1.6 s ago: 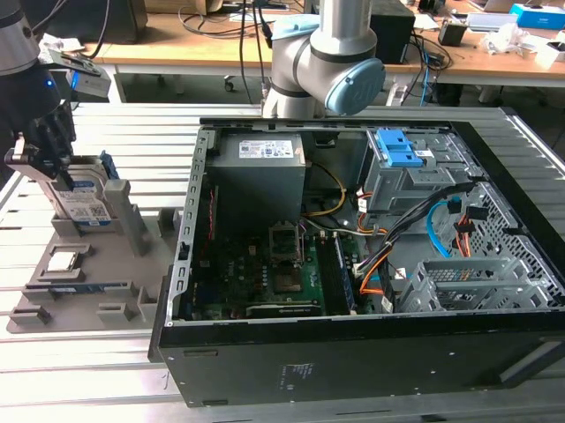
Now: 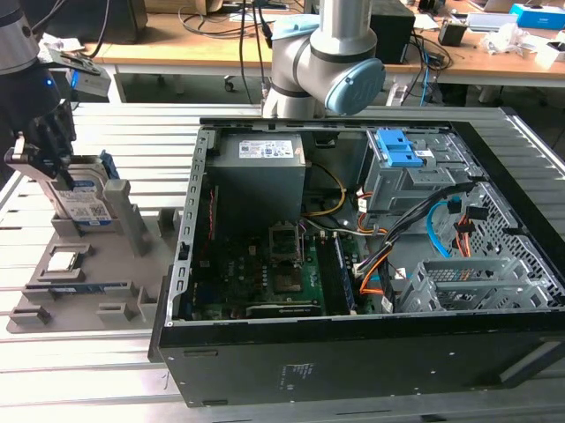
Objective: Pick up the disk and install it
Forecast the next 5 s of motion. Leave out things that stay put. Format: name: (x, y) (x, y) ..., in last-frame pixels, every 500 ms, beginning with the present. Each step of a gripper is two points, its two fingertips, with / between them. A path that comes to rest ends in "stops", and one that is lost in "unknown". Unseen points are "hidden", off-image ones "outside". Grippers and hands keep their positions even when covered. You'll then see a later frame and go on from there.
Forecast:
hard disk in blue caddy: (81, 193) (80, 189) (78, 186) (77, 182) (76, 179) (74, 175) (72, 172) (71, 168) (69, 164) (67, 160) (65, 156)
black robot gripper: (65, 190)/(70, 181) (63, 186)/(68, 177) (61, 183)/(66, 173) (59, 179)/(64, 169) (57, 175)/(62, 165) (55, 172)/(60, 162) (53, 168)/(58, 158) (51, 165)/(56, 155) (48, 160)/(54, 151) (46, 156)/(51, 146) (43, 152)/(49, 142)

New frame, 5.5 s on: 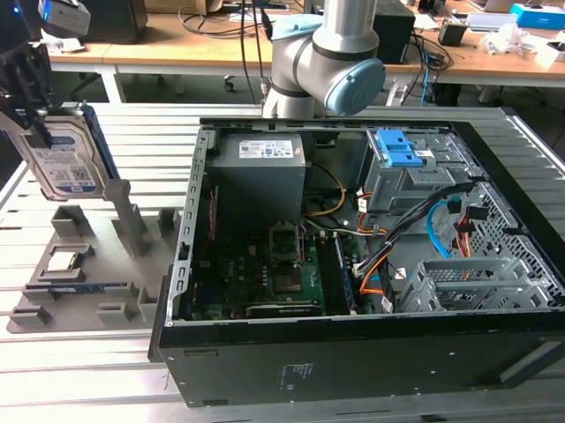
hard disk in blue caddy: (64, 152) (62, 147) (60, 143) (57, 138) (55, 133) (53, 127) (51, 121) (49, 115) (45, 105) (39, 91) (32, 74)
black robot gripper: (41, 147)/(47, 137) (38, 142)/(44, 133) (36, 138)/(42, 129) (33, 133)/(40, 124) (30, 127)/(37, 118) (26, 120)/(33, 111) (22, 113)/(30, 104) (19, 107)/(26, 97) (12, 95)/(20, 86) (4, 79)/(12, 70) outside

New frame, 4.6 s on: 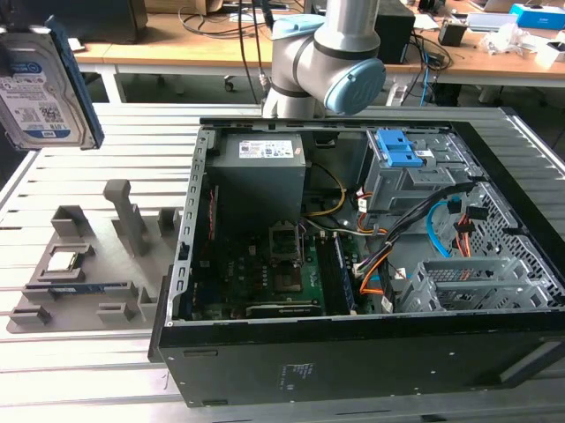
hard disk in blue caddy: (38, 88) (30, 70) (25, 58) (24, 55) (24, 52) (23, 49) (29, 49) (39, 49) (53, 49) (68, 49) (86, 49)
black robot gripper: (2, 76)/(11, 67) outside outside outside outside outside outside outside (12, 28)/(21, 21) (29, 29)/(37, 21) (49, 29)/(56, 21)

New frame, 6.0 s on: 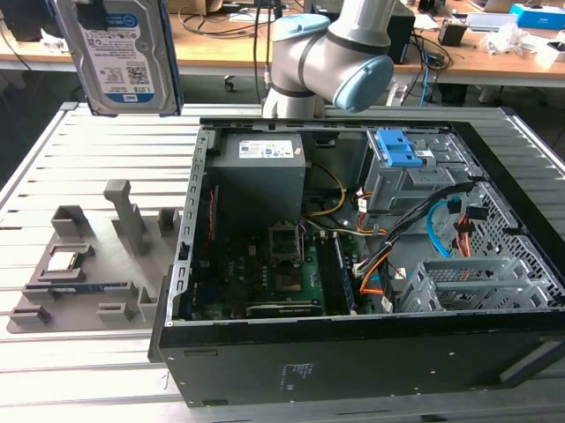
hard disk in blue caddy: (124, 48) (143, 48) (167, 48) (188, 48) (210, 48) (232, 48) (258, 48) (281, 48) (301, 48) (322, 49) (344, 49)
black robot gripper: (94, 29)/(100, 21) (116, 30)/(121, 22) (144, 30)/(148, 22) (169, 30)/(173, 22) (194, 30)/(196, 22) (216, 31)/(218, 23) (245, 31)/(246, 23) (270, 31)/(270, 23) (292, 32)/(292, 24) (315, 32)/(315, 24) (339, 32)/(337, 24)

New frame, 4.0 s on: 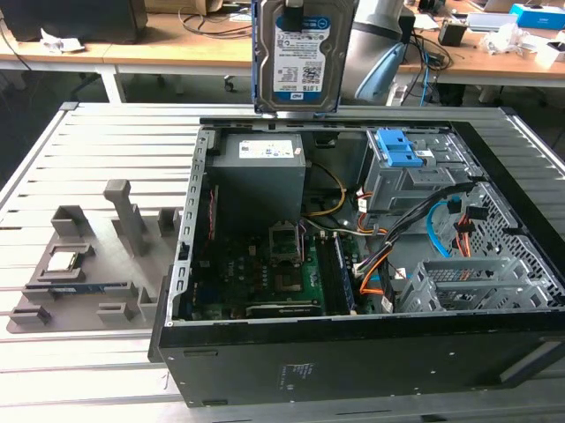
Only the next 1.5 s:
hard disk in blue caddy: (301, 48) (322, 49) (344, 49) (365, 49)
black robot gripper: (292, 32)/(292, 24) (315, 32)/(315, 24) (339, 32)/(337, 24) (362, 33)/(359, 25)

